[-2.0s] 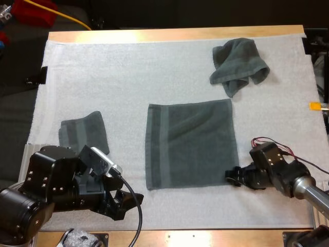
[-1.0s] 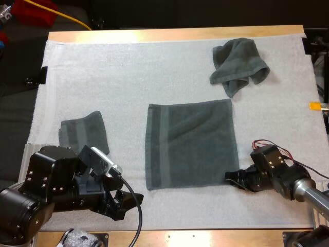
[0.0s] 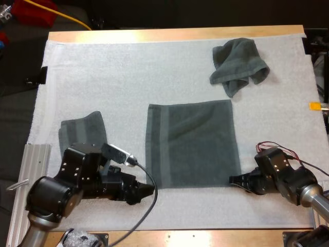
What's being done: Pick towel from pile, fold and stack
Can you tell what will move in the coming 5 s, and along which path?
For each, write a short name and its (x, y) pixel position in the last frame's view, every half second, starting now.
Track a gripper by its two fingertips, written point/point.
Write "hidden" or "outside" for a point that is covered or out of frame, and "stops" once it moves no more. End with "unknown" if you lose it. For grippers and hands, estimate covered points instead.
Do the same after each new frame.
dark gray towel: (192, 146) (192, 146) (192, 146) (192, 146) (192, 146) (192, 146) (192, 147) (192, 148) (190, 151) (189, 154) (189, 154)
robot's left gripper: (138, 181)/(155, 186) (144, 187)/(162, 186) (149, 187)/(166, 183) (149, 191)/(167, 186) (156, 187)/(172, 182) (157, 186)/(169, 182) (160, 183)/(161, 183) (154, 191)/(154, 191) (151, 196)/(151, 196) stops
robot's right gripper: (243, 182)/(243, 182) (243, 183)/(244, 183) (243, 183)/(244, 183) (243, 183)/(244, 183) (243, 183)/(244, 183) (243, 183)/(244, 183) (243, 183)/(244, 183) (243, 182)/(244, 182) (247, 188)/(247, 188) (234, 185)/(253, 180) (230, 191)/(248, 186)

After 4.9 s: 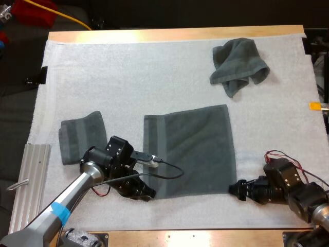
dark gray towel: (189, 154) (189, 154) (189, 154) (189, 154) (189, 154) (188, 157) (189, 149) (189, 143) (188, 139) (188, 136) (187, 135)
robot's left gripper: (151, 195)/(151, 195) (151, 195)/(151, 195) (151, 195)/(151, 195) (151, 195)/(151, 195) (153, 196)/(154, 196) (154, 198)/(155, 198) (161, 172)/(161, 172) (165, 154)/(165, 154) (156, 139)/(156, 139) (157, 137)/(157, 137) (152, 132)/(153, 132)
robot's right gripper: (232, 191)/(251, 186) (225, 189)/(242, 187) (219, 186)/(235, 185) (227, 184)/(232, 184) (230, 186)/(230, 186) (226, 187)/(227, 186) (222, 166)/(223, 166) (217, 148)/(217, 148) (217, 134)/(218, 135) (223, 126)/(224, 127) (221, 122)/(222, 123)

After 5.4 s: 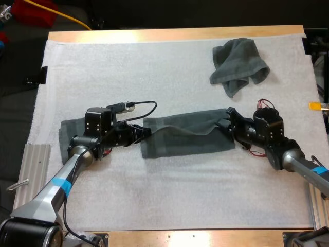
dark gray towel: (187, 134) (187, 134) (187, 134) (187, 134) (187, 134) (187, 134) (187, 134) (187, 134) (187, 134) (189, 135) (195, 136)
robot's left gripper: (150, 130)/(155, 128) (151, 132)/(163, 127) (145, 131)/(158, 129) (138, 139)/(153, 139) (141, 151)/(158, 153) (145, 152)/(161, 154) (148, 152)/(163, 154) (148, 152)/(163, 154) (149, 153)/(163, 154) (151, 154)/(165, 156) (152, 155)/(166, 157)
robot's right gripper: (220, 119)/(224, 122) (214, 106)/(223, 114) (211, 110)/(221, 115) (221, 126)/(235, 128) (228, 133)/(246, 128) (247, 123)/(264, 119) (245, 127)/(260, 124) (237, 124)/(249, 122) (221, 130)/(234, 128) (217, 131)/(226, 131) (229, 135)/(230, 135)

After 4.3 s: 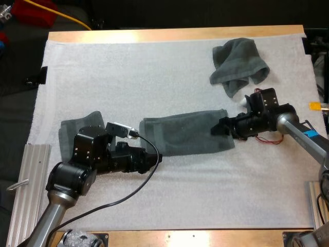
dark gray towel: (187, 134) (192, 135) (205, 137) (224, 141) (215, 142) (209, 142) (205, 142) stops
robot's left gripper: (149, 153)/(164, 155) (152, 155)/(165, 157) (153, 156)/(166, 158) (154, 157)/(167, 159) (152, 155)/(166, 158) (152, 155)/(166, 158) (152, 155)/(166, 158) (152, 155)/(166, 158) (152, 155)/(166, 158) (152, 154)/(166, 157) (151, 145)/(167, 148)
robot's right gripper: (215, 131)/(228, 130) (223, 135)/(224, 135) (247, 141)/(247, 141) (264, 138)/(265, 138) (227, 135)/(228, 134) (204, 141)/(205, 141) (193, 144)/(207, 142) (175, 155)/(188, 152) (189, 142)/(205, 134) (208, 151)/(231, 136) (209, 150)/(233, 136)

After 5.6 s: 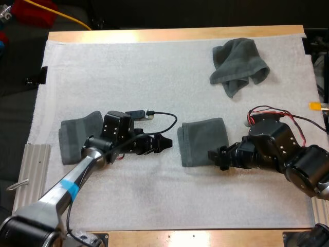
dark gray towel: (204, 143) (204, 143) (204, 143) (204, 143) (204, 143) (207, 143) (204, 143) (193, 142) (154, 132) (115, 120) (95, 127)
robot's left gripper: (160, 144)/(176, 140) (161, 143)/(176, 137) (165, 148)/(179, 140) (177, 154)/(191, 145) (191, 154)/(207, 146) (199, 159)/(214, 152) (205, 158)/(206, 158) (191, 149)/(192, 149) (154, 137)/(155, 137) (119, 119)/(120, 119) (94, 129)/(95, 128)
robot's right gripper: (211, 154)/(235, 139) (211, 154)/(235, 139) (211, 154)/(235, 139) (211, 154)/(235, 139) (211, 154)/(234, 139) (210, 154)/(234, 140) (210, 154)/(234, 140) (200, 149)/(222, 133) stops

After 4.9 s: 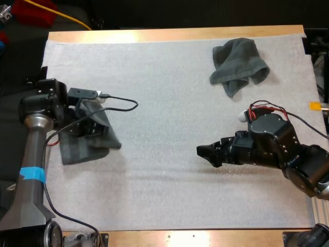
dark gray towel: (96, 125) (91, 132) (88, 137) (86, 139) stops
robot's left gripper: (98, 127)/(99, 127) (83, 133)/(84, 133) (66, 144)/(80, 144) (51, 138)/(75, 135) (73, 116)/(94, 111) (78, 120)/(98, 115) (82, 125)/(101, 119) (73, 119)/(94, 114) (74, 142)/(95, 137) (80, 153)/(100, 148) (72, 117)/(94, 112)
robot's right gripper: (199, 150)/(221, 134) (200, 151)/(222, 136) (200, 151)/(222, 136) (200, 152)/(221, 137) (198, 151)/(219, 135) (197, 151)/(218, 134) (197, 151)/(218, 134) (197, 151)/(218, 134) (197, 151)/(218, 134) (197, 151)/(218, 134) (195, 156)/(212, 138)

